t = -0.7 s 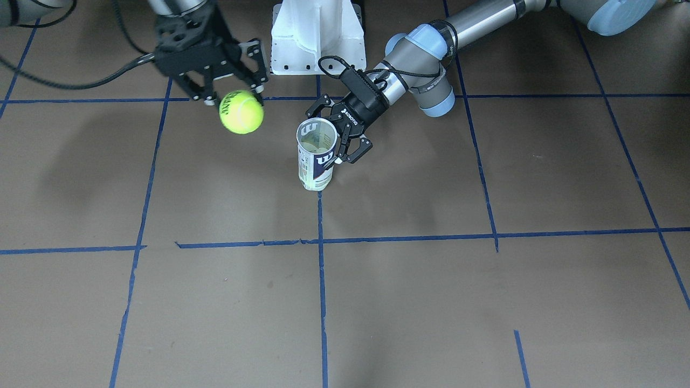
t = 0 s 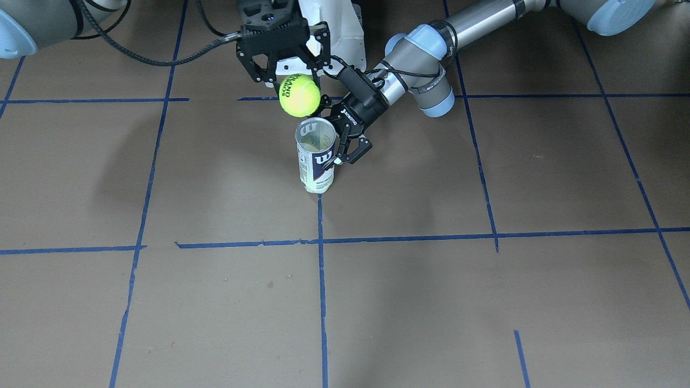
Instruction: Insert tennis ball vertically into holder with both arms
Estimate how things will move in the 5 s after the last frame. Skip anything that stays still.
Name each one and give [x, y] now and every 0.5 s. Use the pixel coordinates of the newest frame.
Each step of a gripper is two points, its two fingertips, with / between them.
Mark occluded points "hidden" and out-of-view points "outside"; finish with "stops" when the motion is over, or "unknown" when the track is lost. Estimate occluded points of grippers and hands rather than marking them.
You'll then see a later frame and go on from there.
yellow tennis ball: [300, 95] [305, 101] [309, 111] [312, 130] [315, 149] [315, 157] stops
robot's left gripper: [322, 169]/[300, 144] [323, 170]/[300, 144] [323, 170]/[301, 144] [323, 169]/[301, 144] [323, 168]/[299, 141] [323, 165]/[297, 134] [318, 150]/[290, 117] [313, 130]/[283, 93] [327, 138]/[292, 104] [374, 161]/[334, 130] [465, 199]/[419, 169]
robot's right gripper: [321, 90]/[287, 98] [328, 99]/[295, 106] [329, 100]/[296, 107] [336, 95]/[291, 104] [337, 90]/[287, 101] [322, 94]/[269, 106] [292, 109]/[237, 122] [231, 124]/[173, 141] [83, 148]/[18, 172] outside outside

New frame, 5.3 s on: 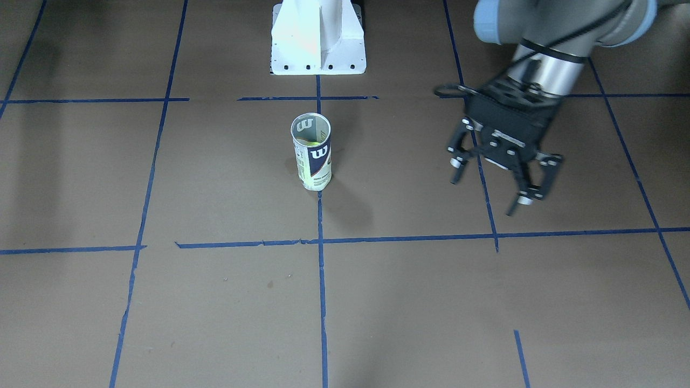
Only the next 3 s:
robot's left gripper: [532, 219]/[480, 190] [688, 223]/[624, 198] outside outside outside stops

